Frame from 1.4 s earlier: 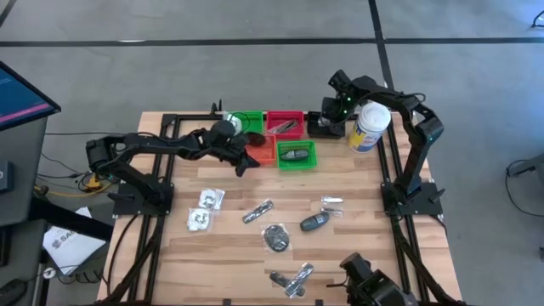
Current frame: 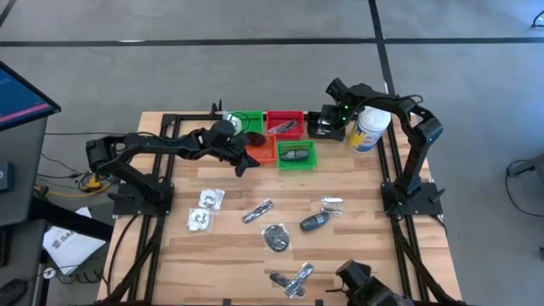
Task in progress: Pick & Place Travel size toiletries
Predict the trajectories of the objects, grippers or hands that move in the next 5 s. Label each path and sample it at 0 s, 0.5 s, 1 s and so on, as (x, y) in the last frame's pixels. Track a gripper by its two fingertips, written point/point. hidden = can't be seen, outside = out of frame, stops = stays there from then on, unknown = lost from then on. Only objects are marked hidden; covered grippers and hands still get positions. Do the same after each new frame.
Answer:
robot's left gripper: (259, 165)/(259, 165) (259, 164)/(259, 164) (259, 164)/(259, 164) (259, 164)/(259, 164) (261, 168)/(261, 168) (264, 169)/(264, 169) (269, 178)/(269, 178) (271, 191)/(271, 191) stops
robot's right gripper: (332, 133)/(333, 128) (332, 131)/(333, 125) (320, 105)/(322, 99) (313, 101)/(315, 95) (309, 120)/(310, 115) (305, 150)/(305, 144) (310, 171)/(309, 165) (323, 194)/(323, 187) (334, 234)/(335, 227) (328, 234)/(331, 229) (326, 226)/(329, 221)

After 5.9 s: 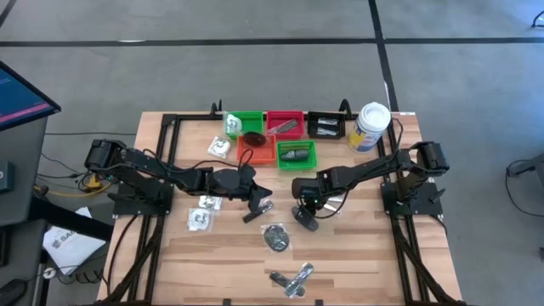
robot's right gripper: (302, 215)/(305, 210) (301, 224)/(302, 218) (298, 235)/(299, 229) (305, 230)/(307, 224) (307, 233)/(308, 227) (306, 235)/(306, 230) (311, 237)/(312, 234) (310, 233)/(310, 231) (309, 221)/(309, 219) (307, 223)/(308, 210) (304, 223)/(305, 207)

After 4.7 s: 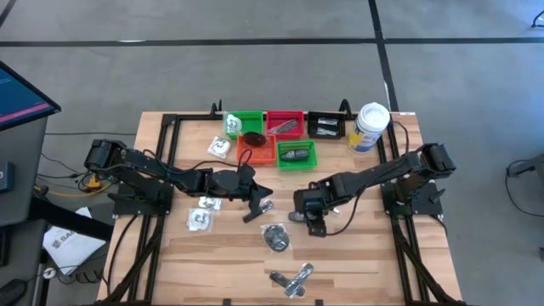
dark gray toiletry bottle: (303, 218) (303, 218) (303, 218) (303, 218) (303, 218) (303, 217) (306, 216) (304, 216) (293, 212) (277, 201) (266, 184)
robot's left gripper: (273, 192)/(273, 192) (273, 192)/(273, 192) (273, 193)/(273, 193) (273, 193)/(273, 193) (273, 193)/(273, 193) (273, 192)/(273, 192) (273, 192)/(273, 192) (273, 192)/(273, 192) (272, 196)/(272, 196) (260, 206)/(260, 206) (266, 202)/(266, 202)
robot's right gripper: (308, 224)/(308, 209) (306, 224)/(306, 209) (306, 225)/(306, 210) (310, 225)/(311, 210) (308, 224)/(308, 209) (309, 221)/(309, 211) (313, 221)/(313, 210) (311, 221)/(312, 210) (298, 218)/(299, 207) (281, 209)/(282, 197) (267, 195)/(268, 183)

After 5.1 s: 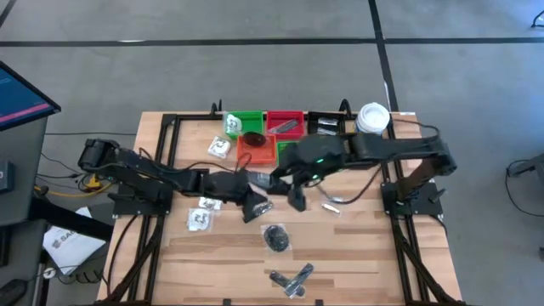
dark gray toiletry bottle: (264, 181) (271, 153) (259, 127) (247, 117) (243, 114) (242, 114) (242, 114) (242, 114) (243, 115) (243, 115) (245, 119)
robot's left gripper: (268, 198)/(268, 198) (251, 150)/(250, 151) (240, 124)/(237, 134) (240, 112)/(233, 123) (247, 114)/(242, 124) (245, 108)/(240, 121) (257, 110)/(250, 125) (256, 110)/(250, 123) (257, 114)/(251, 124) (257, 116)/(253, 123) (258, 119)/(254, 124)
robot's right gripper: (269, 191)/(269, 178) (279, 163)/(278, 150) (262, 144)/(265, 133) (249, 131)/(253, 122) (244, 128)/(249, 120) (245, 126)/(249, 119) (245, 127)/(249, 119) (246, 131)/(250, 123) (246, 130)/(251, 123) (246, 130)/(251, 122) (248, 136)/(253, 127)

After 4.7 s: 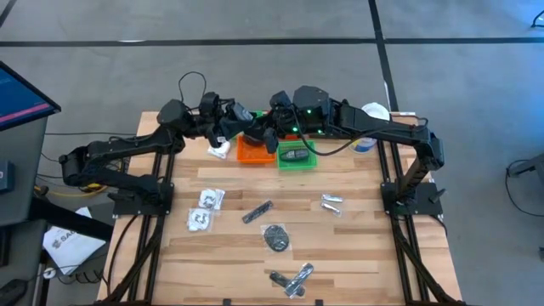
dark gray toiletry bottle: (243, 116) (246, 121) (249, 125) (251, 127) (259, 130) (271, 133) (290, 140) (297, 146) (295, 150) hidden hidden
robot's left gripper: (257, 116)/(253, 123) (259, 122)/(256, 126) (259, 121)/(255, 126) (259, 123)/(256, 127) (264, 123)/(263, 130) (279, 128)/(279, 136) (305, 140)/(305, 149) (307, 146)/(309, 155) (301, 147)/(303, 157) (296, 152)/(297, 162) (294, 154)/(295, 164)
robot's right gripper: (246, 130)/(251, 122) (251, 140)/(256, 132) (251, 143)/(256, 134) (258, 153)/(267, 141) (278, 163)/(287, 149) (299, 150)/(310, 140) (320, 152)/(329, 145) (344, 145)/(350, 133) stops

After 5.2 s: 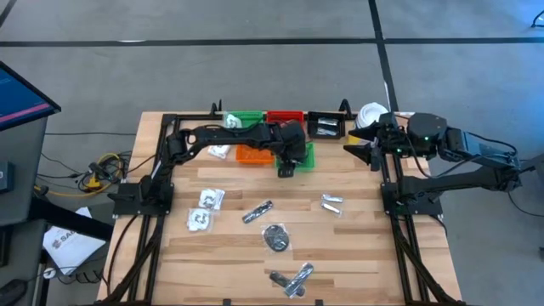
robot's left gripper: (296, 154)/(295, 167) (295, 148)/(295, 159) (300, 138)/(301, 148) (304, 158)/(305, 159) (298, 176)/(298, 176) (295, 177)/(295, 177) (295, 172)/(295, 172) (296, 163)/(296, 163) (300, 153)/(300, 153) (280, 140)/(280, 140) (244, 141)/(244, 141)
robot's right gripper: (344, 147)/(349, 133) (344, 146)/(349, 133) (344, 146)/(349, 133) (344, 147)/(349, 133) (343, 147)/(349, 133) (337, 149)/(343, 135) (337, 148)/(344, 135) (337, 148)/(344, 135) (337, 149)/(343, 135) (328, 146)/(334, 133) (300, 147)/(307, 136)

